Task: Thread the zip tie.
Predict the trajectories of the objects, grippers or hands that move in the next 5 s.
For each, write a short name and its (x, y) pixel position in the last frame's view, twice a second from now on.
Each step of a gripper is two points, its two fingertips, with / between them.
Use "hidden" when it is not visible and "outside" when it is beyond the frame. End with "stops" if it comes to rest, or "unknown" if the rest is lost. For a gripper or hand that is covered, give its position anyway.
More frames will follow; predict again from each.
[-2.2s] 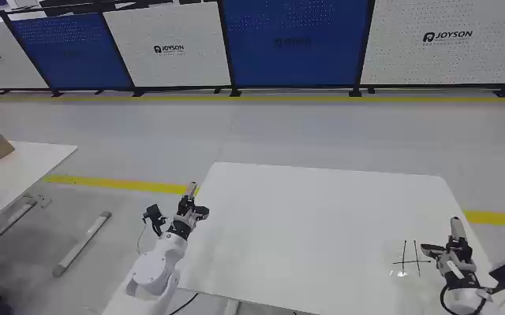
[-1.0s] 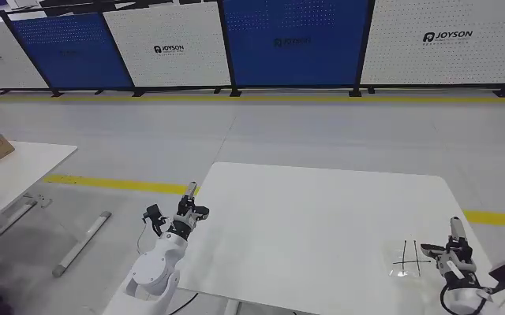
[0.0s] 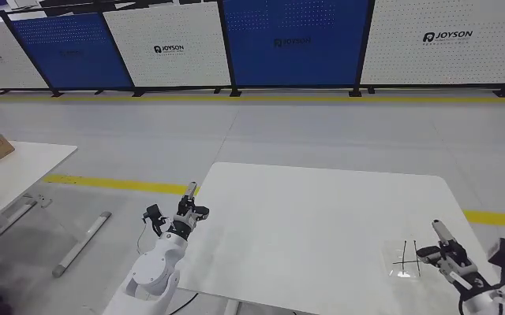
robot's right gripper: (436, 221)/(422, 248) (432, 227)/(423, 255) (432, 227)/(423, 255) (415, 226)/(421, 258) (416, 226)/(421, 258) (442, 231)/(441, 262) (434, 229)/(438, 260) (434, 229)/(438, 260) (434, 229)/(438, 260) (460, 231)/(454, 259) (478, 233)/(465, 263)

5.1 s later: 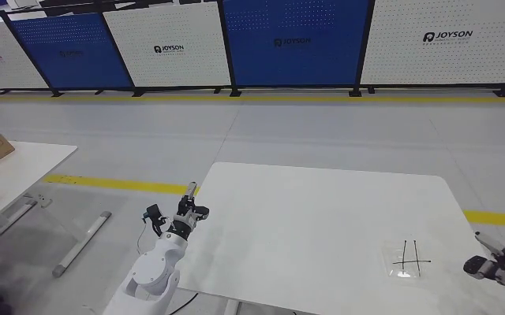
black zip tie: (412, 261) (412, 261) (412, 261) (412, 261) (412, 261) (412, 261) (412, 261) (412, 261) (415, 262) (418, 262) (426, 258)
robot's right gripper: (478, 233)/(465, 263) (440, 238)/(448, 268) (434, 239)/(445, 269) (426, 242)/(440, 270) (425, 243)/(439, 271) (425, 247)/(433, 265) (422, 251)/(429, 264) (422, 253)/(427, 262) (422, 256)/(422, 258) (427, 254)/(427, 255) (440, 251)/(440, 251)

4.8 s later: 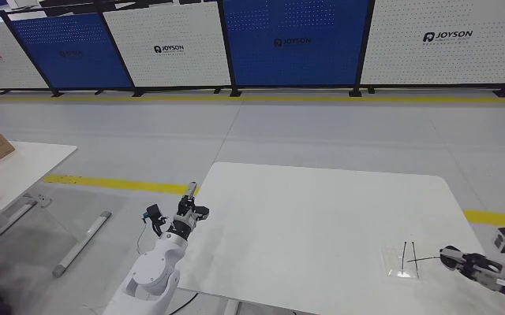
black zip tie: (426, 258) (425, 258) (407, 247) (400, 241) (393, 235) (390, 233) (380, 234) (350, 242) (350, 242) (340, 243) (333, 244)
robot's left gripper: (203, 207)/(193, 181) (203, 207)/(193, 181) (203, 207)/(193, 181) (203, 207)/(193, 181) (204, 206)/(194, 180) (253, 225)/(254, 199) (260, 234)/(263, 211) (266, 247)/(269, 230) stops
robot's right gripper: (439, 251)/(439, 251) (438, 251)/(438, 251) (423, 242)/(423, 242) (419, 234)/(419, 235) (409, 231)/(408, 231) (409, 231)/(408, 231) (392, 232)/(391, 232) (364, 237)/(364, 237) (364, 237)/(364, 237) (362, 236)/(362, 236) (345, 238)/(345, 238)

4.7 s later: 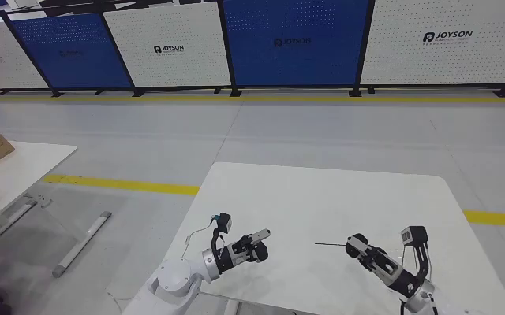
black zip tie: (334, 244) (332, 244) (332, 243) (319, 241) (309, 239) stops
robot's left gripper: (266, 247)/(269, 230) (272, 249)/(276, 231) (285, 251)/(292, 232) (296, 257)/(301, 236) (301, 253)/(303, 228) (305, 248)/(303, 220) (305, 249)/(304, 222) (308, 239)/(307, 228) (311, 238)/(310, 229) (313, 238)/(313, 233) (311, 235)/(311, 234)
robot's right gripper: (347, 238)/(347, 238) (345, 238)/(345, 238) (345, 237)/(345, 237) (325, 234)/(325, 234) (321, 233)/(321, 233) stops

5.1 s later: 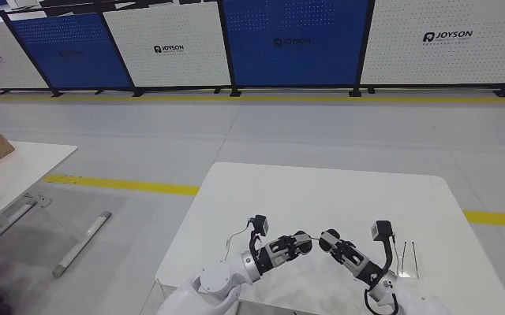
black zip tie: (307, 238) (300, 231) (294, 229) (287, 217) (285, 205) (285, 218) (285, 229) (284, 238) (287, 222) (279, 219) (283, 226)
robot's left gripper: (311, 235)/(311, 234) (303, 228)/(303, 228) (292, 231)/(292, 230) (292, 214)/(292, 214) (287, 199)/(286, 199) (290, 214)/(290, 213) (290, 225)/(290, 225) (290, 236)/(290, 236) (291, 219)/(291, 219) (283, 216)/(283, 215) (289, 227)/(289, 227)
robot's right gripper: (320, 233)/(320, 233) (331, 226)/(328, 237) (356, 225)/(345, 239) stops

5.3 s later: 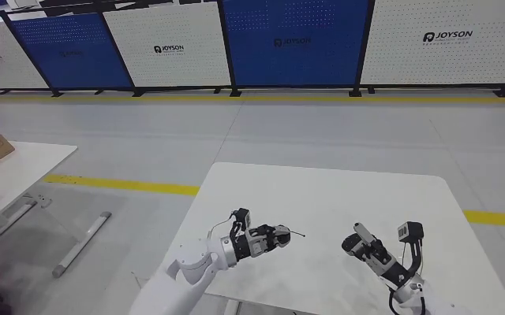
black zip tie: (286, 231) (290, 241) (292, 239) (295, 239) (298, 240) (305, 249) stops
robot's left gripper: (291, 228)/(291, 228) (295, 238)/(295, 238) (297, 236)/(297, 235) (305, 235)/(305, 235) (302, 238)/(302, 237) (310, 248)/(310, 248) stops
robot's right gripper: (356, 225)/(345, 239) (356, 225)/(345, 239) (356, 225)/(345, 239) (356, 225)/(345, 239) (356, 225)/(345, 239) (356, 225)/(345, 239) (364, 217)/(370, 231) (363, 214)/(378, 231) (370, 221)/(406, 227) (371, 221)/(409, 227) (383, 236)/(426, 239)

